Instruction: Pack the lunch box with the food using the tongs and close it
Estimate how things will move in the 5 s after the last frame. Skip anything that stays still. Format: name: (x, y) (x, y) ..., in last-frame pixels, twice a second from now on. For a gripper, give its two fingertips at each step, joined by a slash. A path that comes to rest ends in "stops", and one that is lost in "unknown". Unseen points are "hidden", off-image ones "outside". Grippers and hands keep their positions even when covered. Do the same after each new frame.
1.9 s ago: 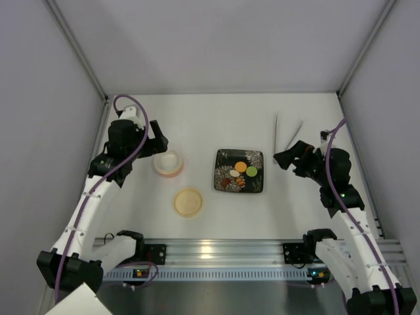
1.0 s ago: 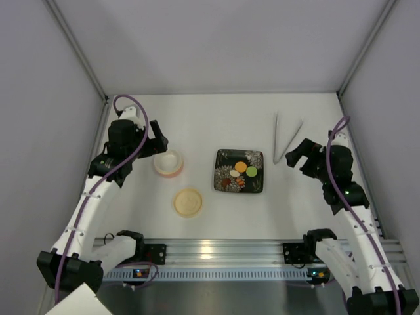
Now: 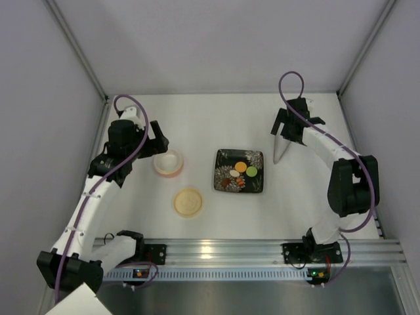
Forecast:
metal tongs: (283, 136) (283, 136) (283, 136) (283, 136) (283, 136) (283, 136) (283, 138) (281, 141) (271, 154) (256, 176) (253, 194)
robot's right gripper: (276, 134)/(298, 141) (273, 141)/(294, 147) (274, 146)/(292, 151) (274, 148)/(289, 151) (273, 146)/(288, 150) (275, 144)/(288, 148) (278, 147)/(284, 149) (285, 141)/(292, 143) (271, 155)/(278, 156) (252, 181)/(259, 180) (252, 199)/(259, 198)

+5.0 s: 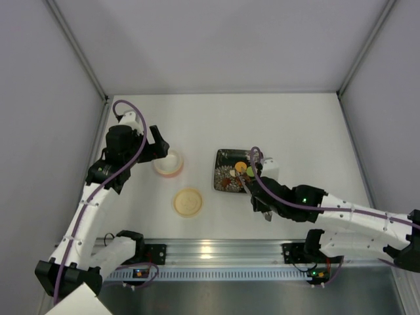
metal tongs: (253, 195) (256, 199) (255, 202) (253, 195) (218, 179) (191, 174) (179, 172) (179, 169) (216, 179) (237, 191) (238, 197)
orange striped meat piece: (241, 181) (241, 181) (242, 181) (239, 175) (204, 159) (177, 156) (164, 160) (164, 164) stops
robot's left gripper: (145, 149)/(168, 145) (145, 150)/(168, 145) (145, 150)/(168, 145) (145, 150)/(168, 146) (135, 152)/(159, 145) (127, 157)/(149, 146) (129, 157)/(150, 146) stops
robot's right gripper: (252, 200)/(259, 198) (254, 205)/(262, 203) (254, 208)/(260, 206) (254, 205)/(259, 204) (223, 185)/(229, 183) (183, 175)/(187, 173) (179, 180)/(184, 177) (178, 176)/(186, 172) (221, 182)/(230, 179) (238, 195)/(245, 192) (238, 201)/(245, 198)

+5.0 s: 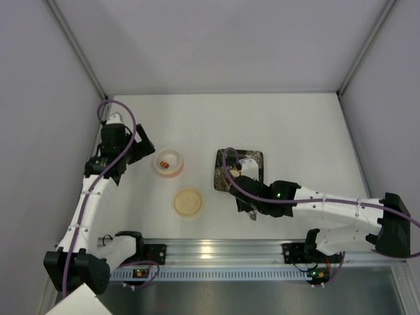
metal tongs: (238, 198) (238, 201) (235, 196) (218, 180) (180, 172) (178, 172) (184, 171) (233, 178) (244, 188) (244, 191) (245, 193)
dark brown food piece: (226, 182) (226, 182) (223, 177) (205, 160) (166, 156) (165, 158) (173, 166) stops
robot's right gripper: (238, 201)/(245, 199) (238, 206)/(245, 204) (238, 206)/(243, 205) (221, 185)/(227, 183) (181, 177)/(186, 175) (179, 179)/(186, 176) (182, 177)/(190, 173) (234, 183)/(243, 180) (244, 194)/(253, 192) (243, 197)/(252, 195) (245, 198)/(250, 197)

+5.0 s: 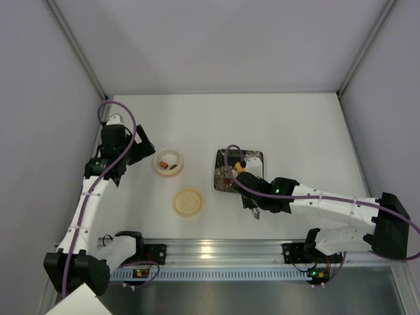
metal tongs: (245, 194) (229, 183) (197, 174) (182, 172) (182, 169) (227, 171) (246, 178) (247, 181) (247, 184) stops
cream oval food piece: (234, 173) (216, 166) (184, 160) (170, 161) stops
robot's right gripper: (245, 198)/(250, 197) (230, 182)/(236, 181) (193, 173)/(198, 171) (183, 179)/(190, 176) (182, 175)/(191, 172) (226, 175)/(237, 172) (248, 183)/(261, 182) (245, 186)/(258, 184) (246, 188)/(255, 186) stops

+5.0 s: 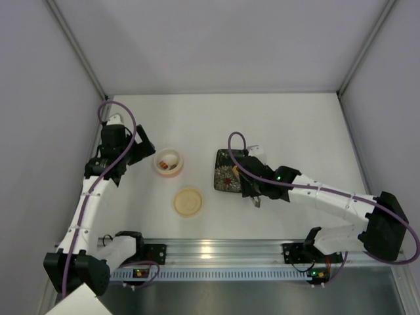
metal tongs: (246, 185) (247, 187) (245, 185) (221, 171) (183, 163) (181, 170) (180, 169) (225, 173) (249, 185) (252, 187) (254, 188)
round orange cookie: (237, 171) (237, 171) (236, 170) (213, 158) (172, 151) (170, 162) stops
robot's right gripper: (244, 189)/(254, 187) (245, 192)/(254, 190) (246, 192)/(253, 191) (229, 172)/(236, 171) (186, 169)/(193, 166) (181, 177)/(189, 173) (179, 176)/(191, 170) (225, 178)/(239, 174) (249, 190)/(263, 187) (252, 191)/(264, 188) (255, 191)/(265, 190)

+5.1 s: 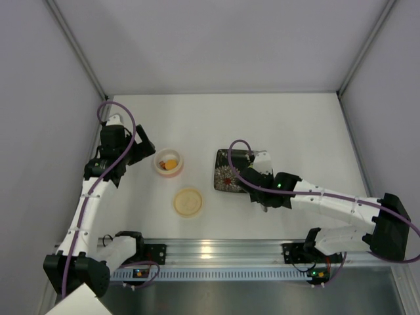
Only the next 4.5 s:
metal tongs: (255, 188) (245, 177) (233, 163) (193, 165) (177, 168) (172, 168) (171, 169) (188, 163) (268, 141) (284, 153)
round green cookie: hidden hidden hidden (173, 152) (166, 157) (162, 159) stops
robot's right gripper: (256, 191)/(264, 190) (254, 187)/(261, 186) (232, 171)/(239, 169) (191, 167)/(197, 164) (178, 174)/(184, 172) (172, 174)/(178, 171) (171, 175)/(180, 170) (186, 167)/(197, 163) (267, 145)/(278, 148) (279, 159)/(290, 164)

